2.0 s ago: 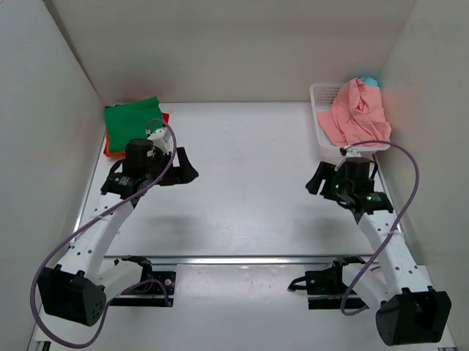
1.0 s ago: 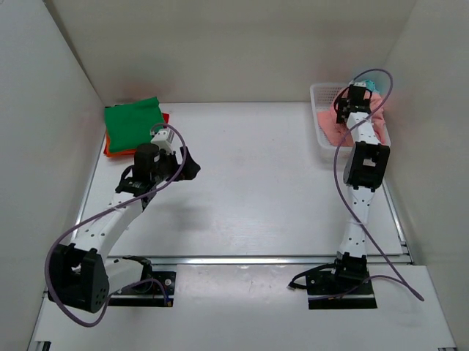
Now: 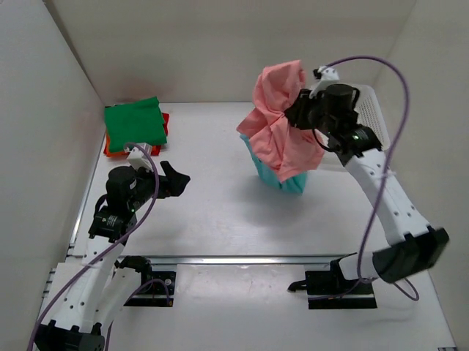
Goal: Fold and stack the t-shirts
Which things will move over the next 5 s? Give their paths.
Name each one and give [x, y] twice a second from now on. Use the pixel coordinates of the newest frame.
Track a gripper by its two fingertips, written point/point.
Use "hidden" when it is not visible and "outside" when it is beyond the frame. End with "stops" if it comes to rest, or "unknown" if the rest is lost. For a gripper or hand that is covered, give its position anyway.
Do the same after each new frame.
pink t-shirt: [281, 123] [260, 147] [243, 205] [243, 205] [247, 202] [267, 188] [270, 187] [270, 186] [270, 185] [261, 186] [255, 151]
turquoise t-shirt: [277, 159] [272, 166] [267, 161] [267, 161] [272, 149] [314, 106] [338, 118] [346, 121] stops
robot's left gripper: [168, 177]/[188, 176] [169, 186]/[189, 184] [167, 185]/[186, 183] [168, 189]/[188, 186] [169, 189]/[188, 186] [172, 191]/[190, 188] [187, 196]/[205, 195] [228, 212]/[245, 214] [241, 207]/[241, 207] [230, 202]/[230, 202] [202, 116]/[202, 116]
robot's right gripper: [287, 111]/[293, 111] [292, 89]/[298, 89] [258, 153]/[277, 148] [265, 161]/[288, 159] [274, 149]/[276, 148] [369, 25]/[372, 25] [331, 100]/[351, 102] [316, 100]/[347, 101] [306, 184]/[320, 188] [281, 209]/[283, 211] [328, 108]/[329, 109]

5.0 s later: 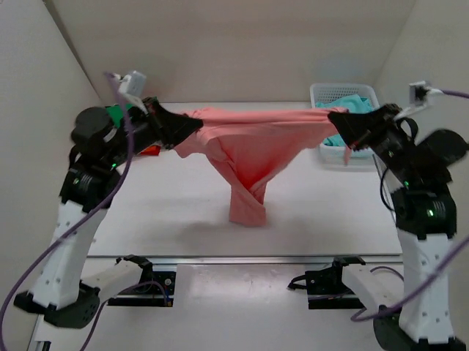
pink t-shirt: [255, 148] [258, 164] [281, 159] [228, 171] [221, 175] [222, 174] [225, 167] [227, 162] stops
robot's left gripper: [200, 118]/[200, 118] [172, 105]/[172, 105] [207, 129]/[207, 129] [154, 156]/[160, 148] [168, 193]/[176, 189] [169, 200]/[177, 196] [168, 203]/[178, 199] [174, 220]/[188, 219] [180, 223]/[180, 223] [179, 222]/[179, 222] [171, 205]/[171, 205]
robot's right gripper: [330, 110]/[332, 110] [363, 110]/[365, 108] [349, 63]/[351, 63] [242, 114]/[258, 115] [278, 155]/[293, 154] [271, 201]/[277, 200] [283, 163]/[294, 162] [299, 166]/[314, 166] [308, 179]/[323, 181] [310, 179]/[312, 180] [307, 192]/[309, 192]

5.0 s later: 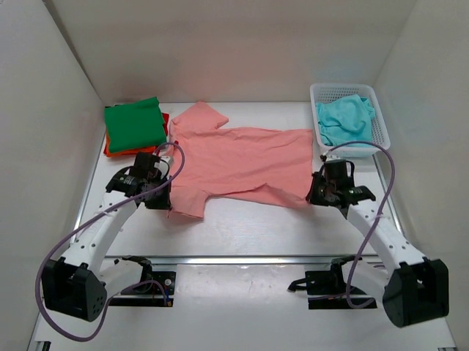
pink t-shirt: [231, 162] [235, 167] [237, 168] [236, 167] [236, 167] [235, 165] [235, 165] [235, 165] [236, 168] [229, 186] [229, 186]
robot's left gripper: [171, 207]/[171, 207] [167, 210]/[167, 210] [161, 195]/[161, 195] [161, 186]/[161, 186] [160, 185]/[160, 185] [159, 174]/[159, 174] [169, 156]/[177, 155] [176, 195]/[183, 195] [188, 208]/[188, 208] [170, 200]/[172, 200] [176, 200]/[179, 200]
robot's right gripper: [308, 197]/[310, 198] [326, 206]/[328, 206] [325, 207]/[327, 207] [321, 202]/[323, 202] [320, 197]/[322, 197] [319, 189]/[321, 189] [313, 187]/[327, 189] [287, 181]/[300, 181] [286, 204]/[296, 205] [296, 213]/[305, 213] [288, 200]/[295, 200]

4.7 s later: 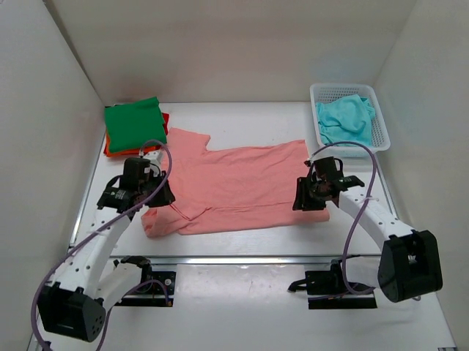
pink t-shirt: [229, 186] [229, 186] [232, 187] [237, 190] stops
robot's left gripper: [169, 198]/[174, 198] [165, 197]/[169, 196] [158, 185]/[162, 184] [182, 175]/[186, 174] [151, 170]/[156, 169] [167, 143]/[178, 142] [172, 148]/[184, 147] [182, 151]/[182, 151] [169, 157]/[169, 157] [164, 156]/[170, 155] [176, 159]/[176, 159]
robot's right gripper: [294, 208]/[302, 209] [289, 201]/[296, 201] [293, 201]/[299, 203] [302, 211]/[307, 212] [306, 214]/[311, 216] [304, 194]/[309, 195] [302, 174]/[307, 176] [304, 168]/[313, 170] [302, 146]/[314, 150] [301, 152]/[313, 155] [301, 151]/[314, 155]

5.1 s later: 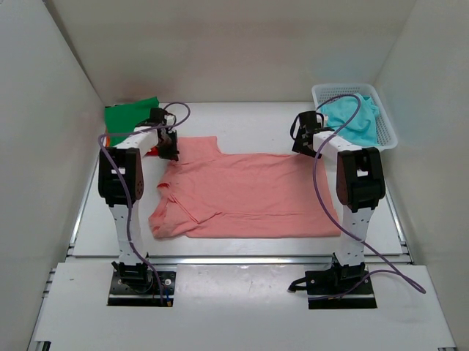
pink t-shirt: [240, 192] [240, 192] [240, 195] [240, 202] [240, 207] [240, 210] [240, 211] [241, 212] [241, 212] [241, 212] [246, 204]
robot's left gripper: [177, 160]/[177, 160] [169, 153]/[169, 153] [167, 156]/[167, 156] [161, 169]/[161, 169] [162, 182]/[162, 182] [162, 190]/[162, 190] [166, 191]/[166, 191] [168, 200]/[168, 200] [159, 198]/[163, 200] [173, 183]/[177, 184] [198, 203]/[198, 203]
robot's right gripper: [301, 151]/[314, 155] [306, 150]/[308, 151] [308, 158]/[309, 158] [313, 169]/[315, 169] [315, 182]/[317, 183] [314, 197]/[316, 198] [314, 202]/[315, 203] [315, 204]/[317, 205] [314, 205]/[321, 209] [304, 193]/[328, 203] [302, 197]/[304, 198]

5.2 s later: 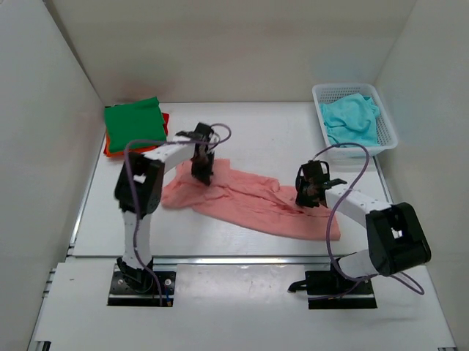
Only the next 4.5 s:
pink t-shirt: [248, 200] [240, 190] [234, 189] [234, 189] [234, 189] [233, 189] [233, 190] [233, 192] [234, 191] [234, 185]
robot's left gripper: [208, 184]/[208, 184] [228, 145]/[228, 145] [234, 130]/[234, 130] [215, 160]/[215, 160] [194, 185]/[194, 185] [192, 183]/[192, 183] [190, 185]/[190, 185] [190, 187]/[190, 187] [206, 169]/[206, 169] [217, 144]/[217, 144]
robot's right gripper: [297, 203]/[299, 203] [248, 224]/[249, 224] [232, 209]/[239, 209] [266, 145]/[277, 151] [251, 143]/[253, 145] [238, 122]/[240, 123] [224, 146]/[225, 145] [211, 160]/[218, 155] [230, 154]/[245, 145] [256, 183]/[260, 182]

